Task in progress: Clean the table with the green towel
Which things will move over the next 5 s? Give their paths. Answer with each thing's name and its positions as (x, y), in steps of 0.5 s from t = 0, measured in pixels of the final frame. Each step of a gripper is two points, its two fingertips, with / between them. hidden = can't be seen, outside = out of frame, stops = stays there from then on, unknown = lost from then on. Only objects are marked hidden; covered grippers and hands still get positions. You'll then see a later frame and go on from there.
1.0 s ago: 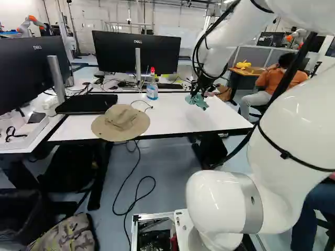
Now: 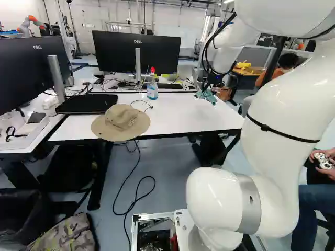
green towel: (206, 96) (211, 96) (217, 95) (218, 93) (216, 92) (211, 108) stops
robot's right gripper: (202, 96)/(207, 97) (208, 96)/(212, 97) (212, 95)/(217, 96) (213, 92)/(217, 94) (211, 90)/(215, 91) (207, 88)/(220, 92) (205, 87)/(223, 92) (204, 87)/(222, 92) (200, 88)/(218, 93) (195, 91)/(214, 95) (188, 95)/(208, 98)

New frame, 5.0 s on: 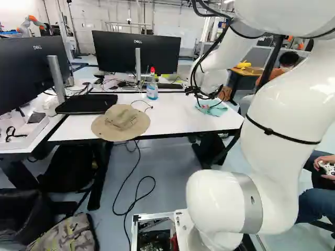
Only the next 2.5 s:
robot's right gripper: (188, 95)/(208, 98) (181, 101)/(202, 103) (176, 107)/(198, 108) (173, 112)/(196, 112) (172, 114)/(195, 114) (172, 115)/(194, 114)

